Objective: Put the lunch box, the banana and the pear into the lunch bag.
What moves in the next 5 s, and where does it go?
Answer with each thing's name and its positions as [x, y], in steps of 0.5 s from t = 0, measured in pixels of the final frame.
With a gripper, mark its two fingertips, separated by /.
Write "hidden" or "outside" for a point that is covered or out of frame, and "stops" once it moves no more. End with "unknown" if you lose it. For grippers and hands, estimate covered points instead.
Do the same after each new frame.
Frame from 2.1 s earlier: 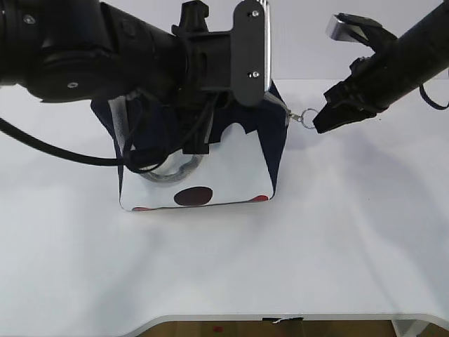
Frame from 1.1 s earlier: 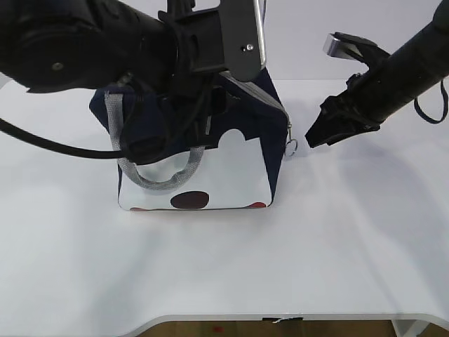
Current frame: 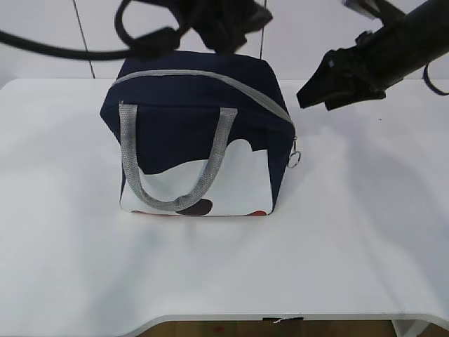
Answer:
robot's left gripper: outside/[275, 22] outside outside stops
robot's right gripper: [303, 102]/[326, 105] [342, 44]/[367, 51] [369, 4]/[398, 13] outside outside outside stops

